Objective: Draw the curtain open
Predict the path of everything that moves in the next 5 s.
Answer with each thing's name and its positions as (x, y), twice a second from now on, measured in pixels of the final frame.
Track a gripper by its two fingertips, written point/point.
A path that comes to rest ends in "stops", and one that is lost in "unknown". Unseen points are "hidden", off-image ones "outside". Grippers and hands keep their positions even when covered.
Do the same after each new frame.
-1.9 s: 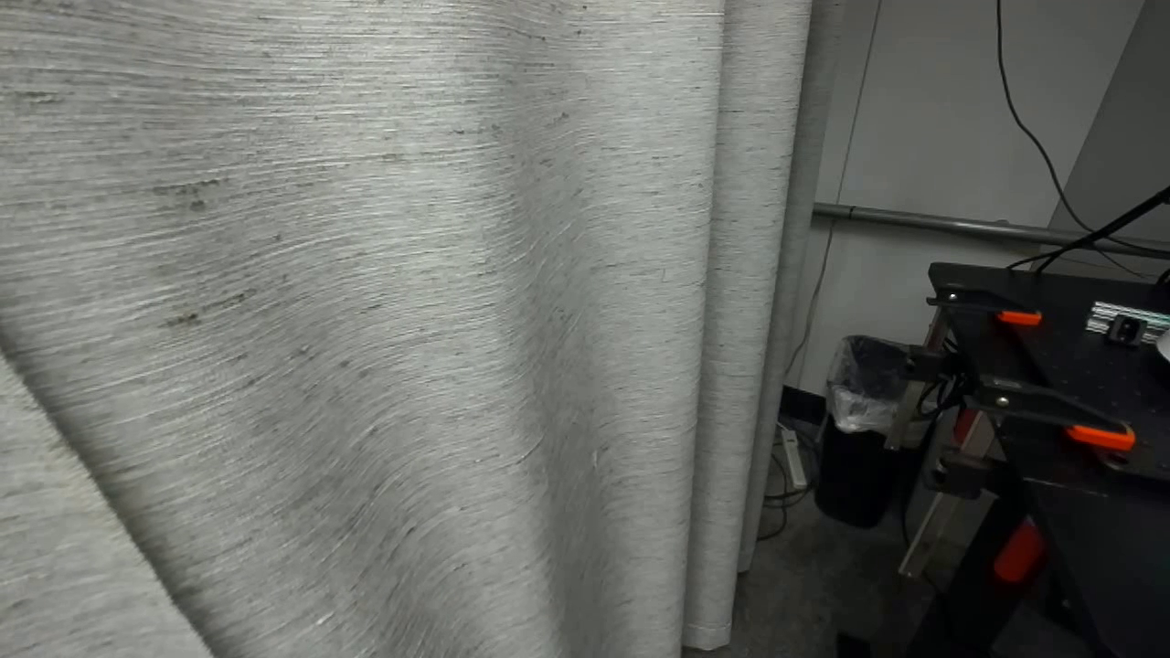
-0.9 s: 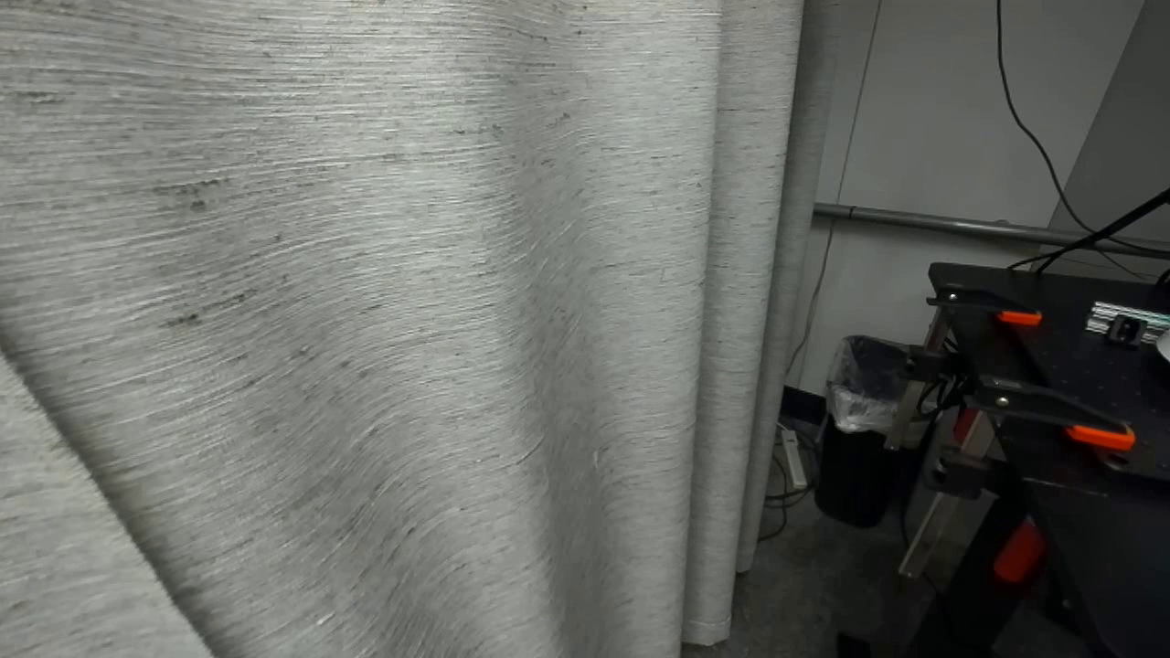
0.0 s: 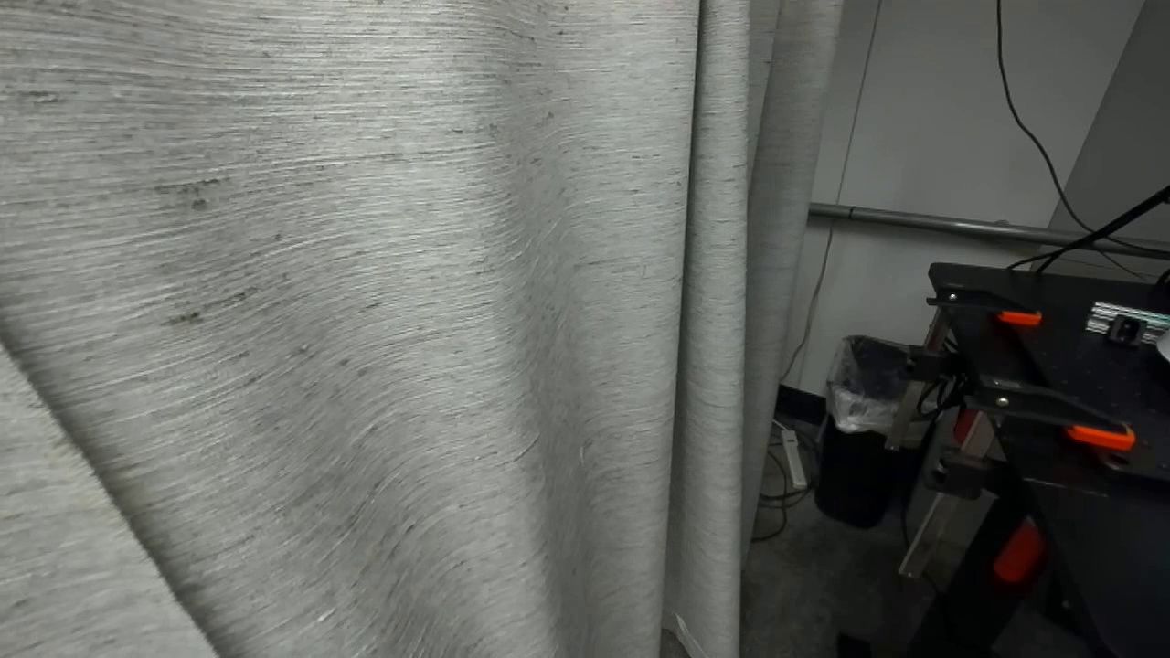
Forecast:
grey textured curtain: (393, 318) (397, 318) (394, 316) (378, 316) (373, 315) (364, 319) (366, 320) (381, 321) (398, 324) (402, 325) (392, 321)

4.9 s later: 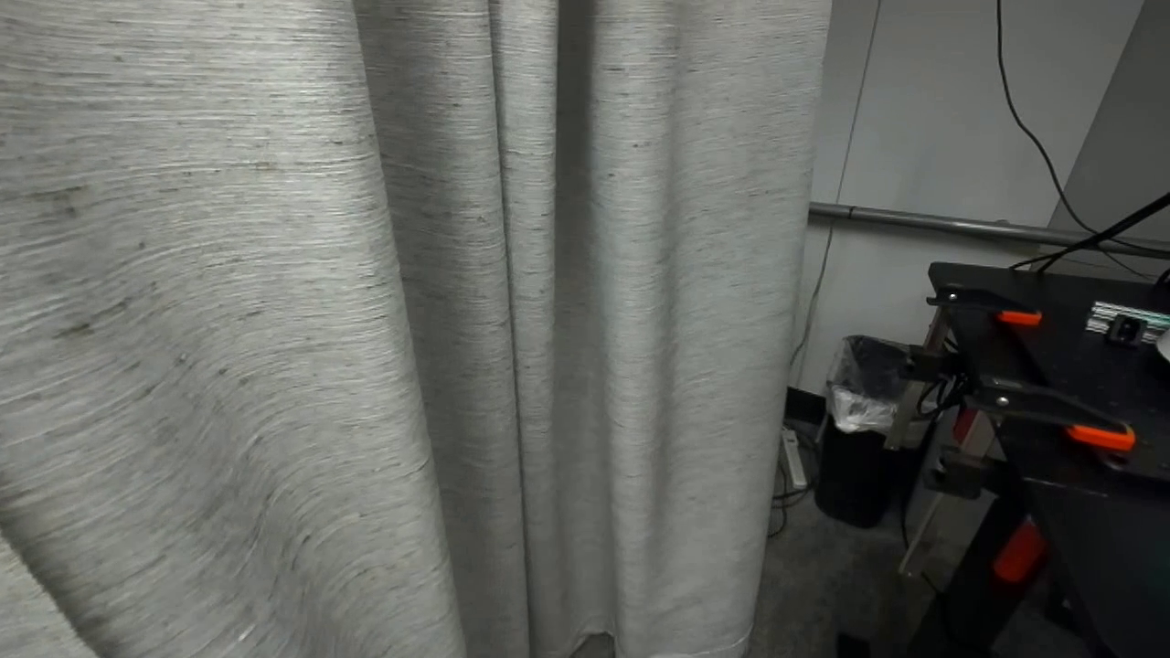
grey textured curtain: (395, 322) (373, 318) (365, 320) (367, 324) (374, 325) (386, 323) (392, 322) (387, 321) (374, 320) stops
black robot gripper: outside outside outside (734, 43)/(768, 21) (808, 53)/(841, 28) (771, 37)/(802, 17) (713, 24)/(747, 8) (641, 16)/(682, 3) (618, 13)/(658, 2) outside outside

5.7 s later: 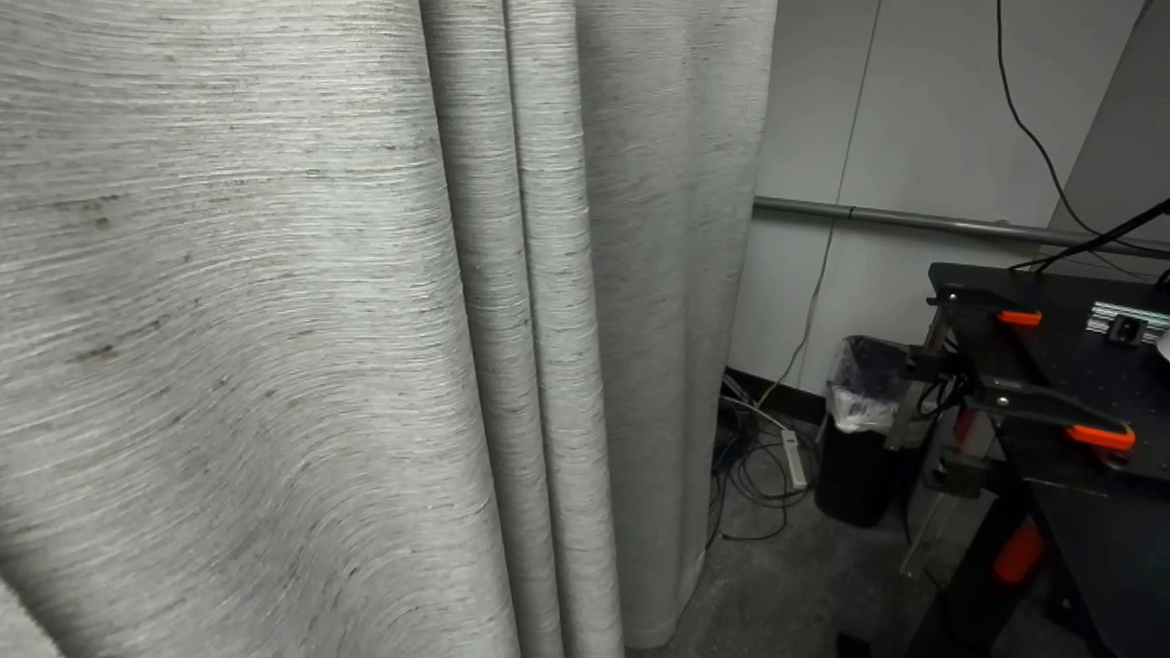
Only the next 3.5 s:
grey textured curtain: (366, 320) (355, 320) (336, 324) (328, 325) (319, 326) (309, 327) (288, 328) (292, 329)

